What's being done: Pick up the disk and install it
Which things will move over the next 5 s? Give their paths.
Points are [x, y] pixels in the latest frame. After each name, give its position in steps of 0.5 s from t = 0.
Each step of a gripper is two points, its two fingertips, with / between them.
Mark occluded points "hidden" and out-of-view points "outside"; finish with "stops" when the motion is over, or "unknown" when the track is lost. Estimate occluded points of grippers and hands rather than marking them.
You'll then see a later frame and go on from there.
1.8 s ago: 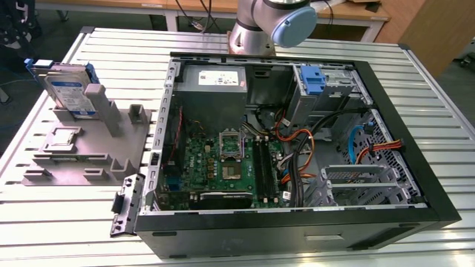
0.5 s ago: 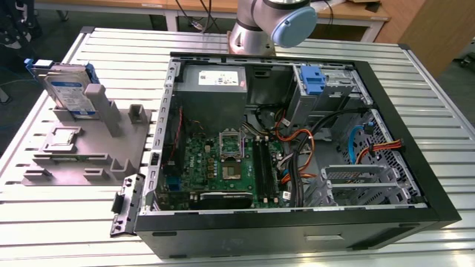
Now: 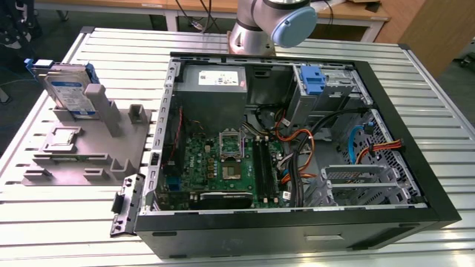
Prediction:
gripper: [28, 57]/[28, 57] [28, 57]/[28, 57] [28, 57]/[28, 57] [28, 58]/[28, 58] [29, 58]/[29, 59] [36, 55]/[28, 64] [41, 52]/[27, 68] [45, 53]/[29, 71] [47, 52]/[31, 71] [48, 53]/[34, 71] [49, 55]/[34, 73]

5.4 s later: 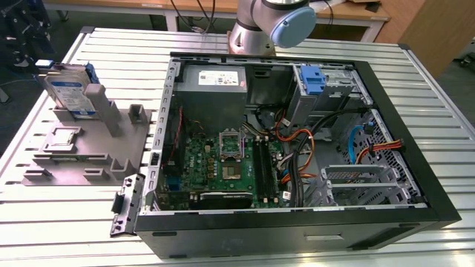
gripper: [49, 55]/[34, 73] [49, 55]/[34, 73] [49, 55]/[34, 73] [49, 57]/[35, 76] [49, 60]/[35, 79] [49, 63]/[37, 82] [50, 64]/[38, 83] [52, 66]/[40, 84] [55, 69]/[43, 87] stops

